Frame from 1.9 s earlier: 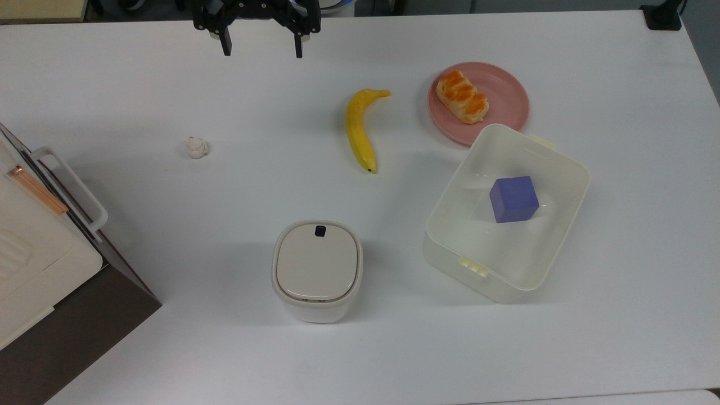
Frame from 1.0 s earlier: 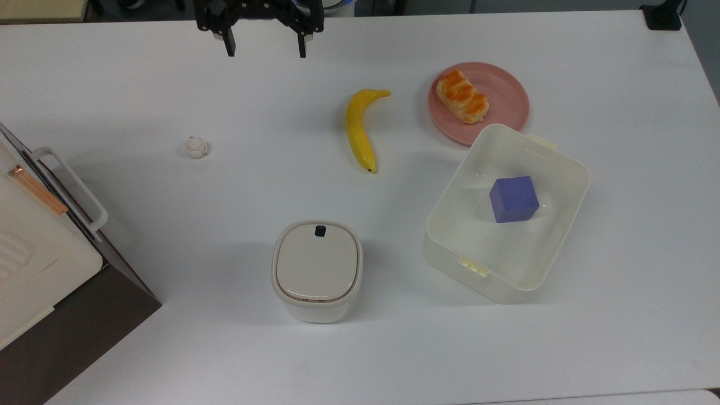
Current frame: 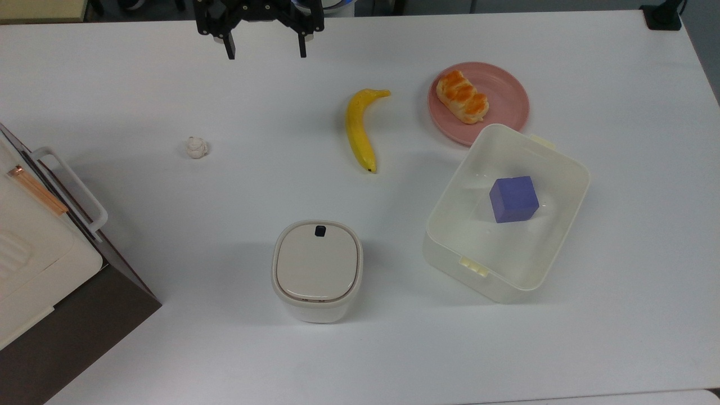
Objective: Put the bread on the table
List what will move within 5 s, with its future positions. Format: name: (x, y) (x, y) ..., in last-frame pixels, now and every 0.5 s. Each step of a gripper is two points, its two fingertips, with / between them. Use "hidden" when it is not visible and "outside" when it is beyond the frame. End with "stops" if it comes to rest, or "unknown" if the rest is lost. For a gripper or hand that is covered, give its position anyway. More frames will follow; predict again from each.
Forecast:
gripper: (235, 55)/(300, 53) (227, 55)/(293, 54) (254, 59)/(319, 55) (331, 61)/(390, 50) (367, 44)/(422, 29) (401, 67)/(448, 50) (420, 68)/(461, 51) (430, 81)/(467, 63) (433, 96)/(469, 77) (440, 97)/(467, 84) (444, 97)/(463, 88)

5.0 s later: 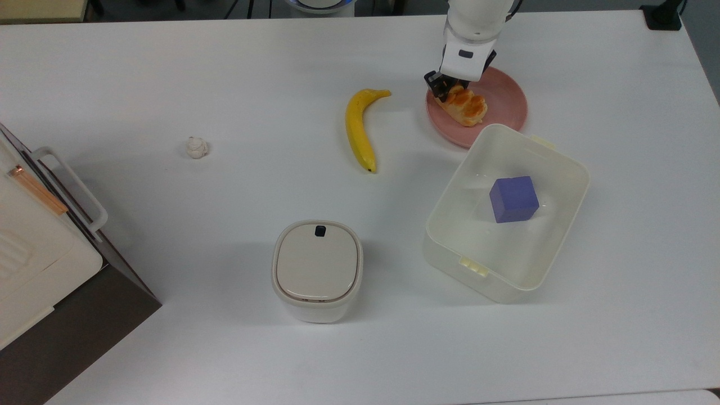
golden bread roll: (460, 101) (462, 103) (468, 102) (438, 108) (381, 117) (320, 125) (280, 124) (273, 134) (279, 138) stops
gripper: (445, 97)/(463, 88) (448, 98)/(465, 89) (455, 95)/(473, 86) (423, 101)/(443, 94) (369, 108)/(391, 104) (307, 113)/(331, 112) (255, 110)/(278, 111) (262, 120)/(284, 120) (255, 120)/(292, 121) (249, 117)/(298, 117) (250, 96)/(307, 95)

